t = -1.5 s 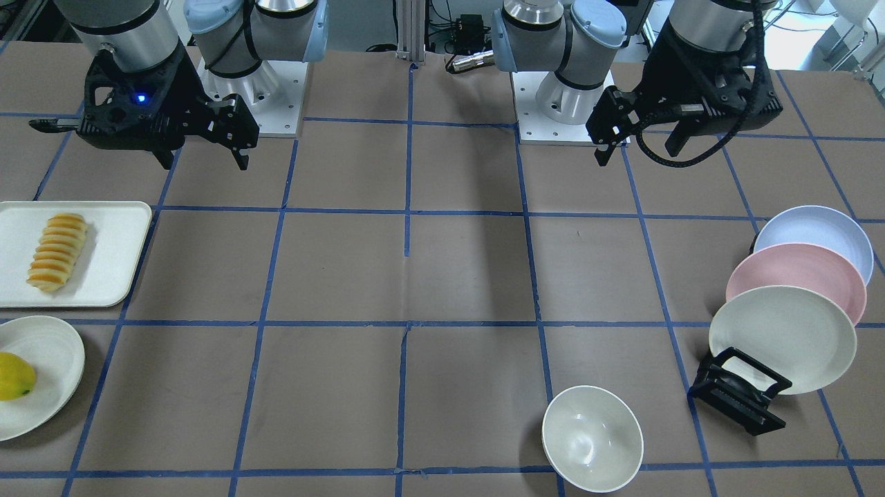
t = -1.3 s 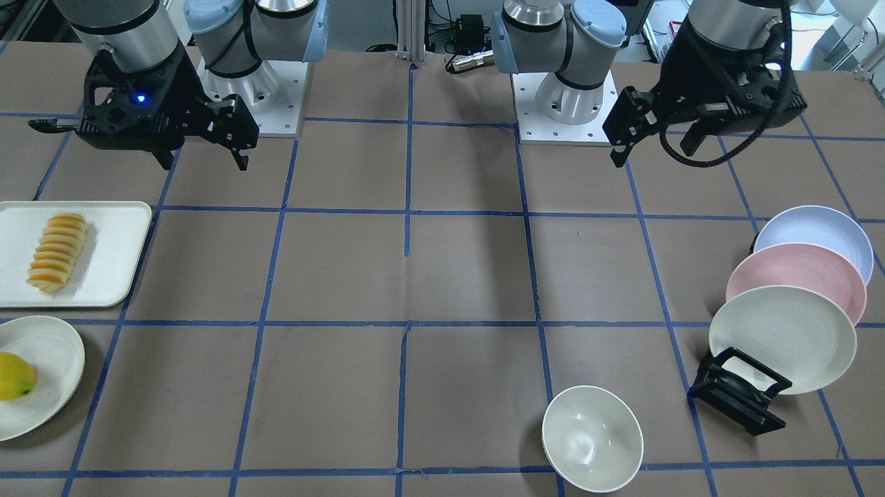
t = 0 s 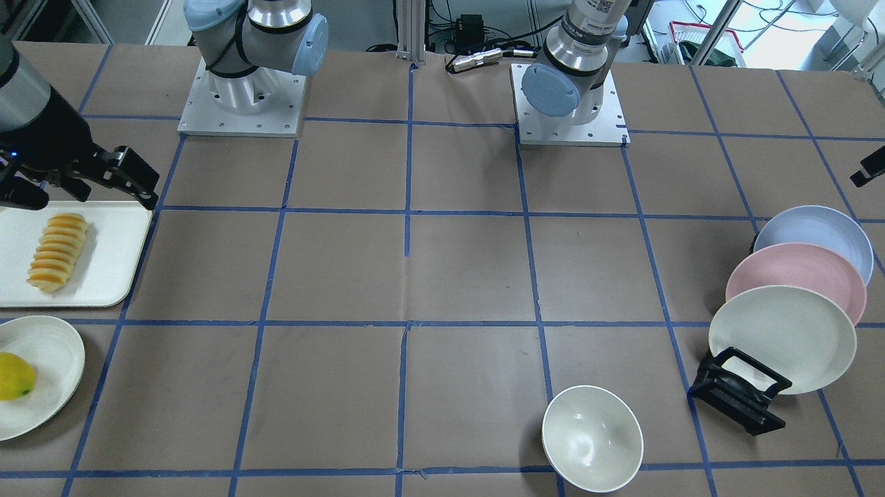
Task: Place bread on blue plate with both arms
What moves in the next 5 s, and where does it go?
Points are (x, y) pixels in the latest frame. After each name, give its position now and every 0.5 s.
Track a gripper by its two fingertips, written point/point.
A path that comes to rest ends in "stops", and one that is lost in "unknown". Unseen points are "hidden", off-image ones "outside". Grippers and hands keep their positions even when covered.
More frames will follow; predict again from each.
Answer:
ridged yellow bread: (58, 251) (58, 251) (58, 251) (58, 251) (58, 251) (58, 251) (58, 251) (59, 251) (57, 245) (55, 238) (61, 231)
blue plate: (813, 250) (813, 250) (813, 250) (813, 250) (813, 249) (816, 241) (818, 233) (825, 227) (810, 212) (788, 195) (741, 193)
robot's left gripper: outside/(854, 182) (872, 192)/(838, 208) (872, 206)/(836, 226) (871, 215)/(837, 234) (855, 220)/(841, 228) (853, 222)/(853, 223) (859, 220)/(859, 220) (871, 213)/(871, 213) outside (882, 145)/(882, 145) (795, 184)/(795, 184)
robot's right gripper: (153, 204)/(90, 196) (70, 233)/(11, 220) (17, 267)/outside (43, 262)/outside (73, 255)/(26, 245) (74, 259)/(26, 249) (80, 259)/(33, 249) (81, 262)/(43, 254) (67, 258)/(58, 256) (63, 246)/(53, 244) (66, 240)/(57, 239)

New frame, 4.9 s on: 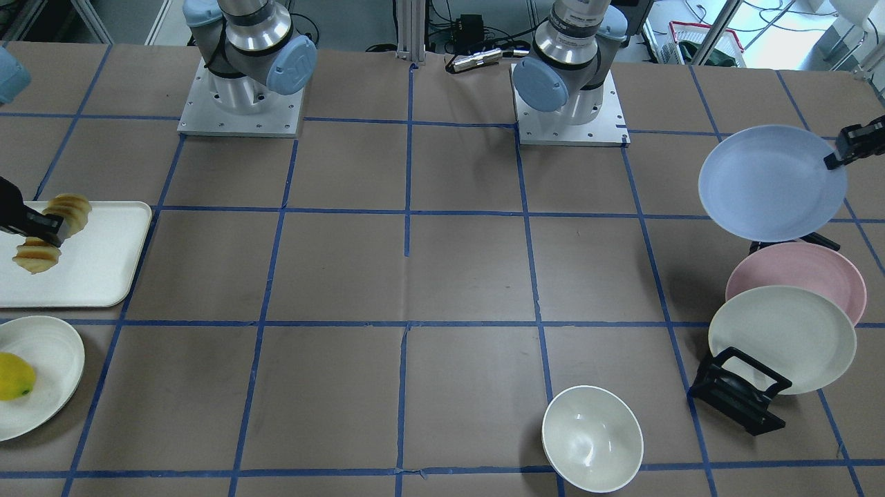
ridged yellow bread: (53, 232) (85, 226) (118, 221) (151, 219) (184, 221) (217, 222) (276, 240) (335, 258) (386, 273) (405, 278) (413, 280)
blue plate: (772, 182) (654, 222) (536, 262) (463, 283) (436, 287) (408, 290) stops
robot's left gripper: (827, 166)/(827, 166) (698, 226)/(698, 226) (570, 272)/(570, 272) (500, 264)/(500, 264) (468, 269)/(468, 269) (456, 274)/(456, 274) (470, 275)/(449, 276) (552, 278)/(508, 285) (635, 217)/(577, 228) (640, 186)/(573, 187) (653, 184)/(584, 185)
robot's right gripper: (63, 242)/(54, 240) (82, 236)/(73, 235) (125, 230)/(116, 229) (166, 227)/(156, 225) (187, 226)/(177, 224) (228, 233)/(218, 231) (275, 253)/(266, 252) (331, 270)/(322, 269) (393, 284)/(385, 282) (414, 280)/(407, 278) (422, 284)/(410, 282)

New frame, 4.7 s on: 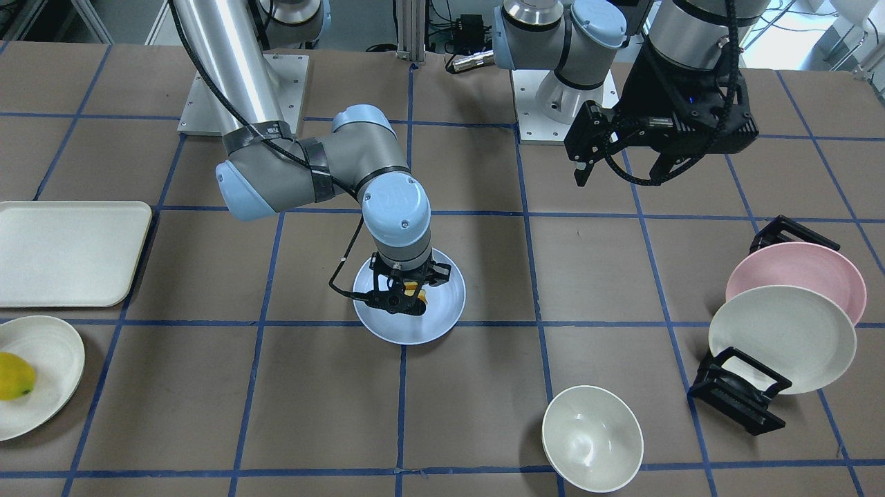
robot's left gripper: (650, 181)/(581, 182) (647, 188)/(579, 187) (648, 191)/(579, 189) (662, 192)/(594, 192) (665, 192)/(597, 192) (664, 192)/(596, 192) (664, 188)/(597, 189) (664, 184)/(596, 184) stops
robot's right gripper: (416, 281)/(409, 280) (431, 287)/(402, 282) (431, 287)/(381, 279) (371, 271)/(314, 264) (284, 234)/(223, 225) (267, 208)/(205, 198) (260, 197)/(197, 187) stops

